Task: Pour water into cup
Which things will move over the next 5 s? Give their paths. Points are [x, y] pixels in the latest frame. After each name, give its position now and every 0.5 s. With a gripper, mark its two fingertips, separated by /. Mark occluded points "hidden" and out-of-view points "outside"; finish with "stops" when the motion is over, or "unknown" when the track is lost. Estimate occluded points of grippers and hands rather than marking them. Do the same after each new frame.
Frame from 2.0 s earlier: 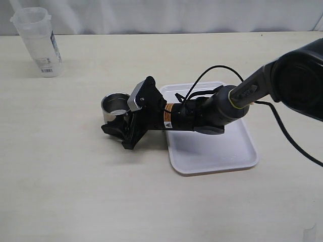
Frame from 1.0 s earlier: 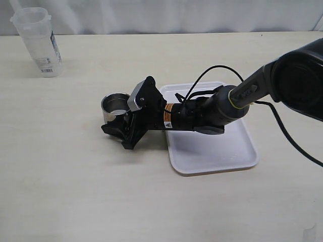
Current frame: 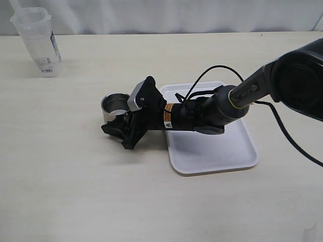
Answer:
stainless steel cup: [118, 115] [118, 115] [118, 115] [118, 115] [118, 115] [118, 115] [118, 115] [120, 110] [127, 90] [147, 75] [172, 75]
robot's right gripper: [101, 127]/[114, 105] [101, 127]/[114, 105] [101, 127]/[114, 105] [101, 127]/[114, 105] [101, 127]/[114, 105] [101, 127]/[114, 105] [101, 126]/[115, 105] [102, 126]/[115, 105] [100, 110]/[114, 87] [127, 80]/[143, 61] [162, 82]/[178, 65]

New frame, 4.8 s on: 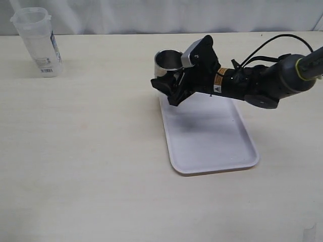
stainless steel cup: [170, 72] [176, 81] [182, 91] [184, 93] stops
robot's right gripper: [151, 81]/[167, 63] [166, 88]/[181, 70] [167, 101]/[181, 84] [167, 102]/[181, 85] [167, 100]/[182, 84] [166, 100]/[185, 81] [166, 91]/[185, 71] [166, 63]/[188, 44] [174, 21]/[182, 14] outside outside

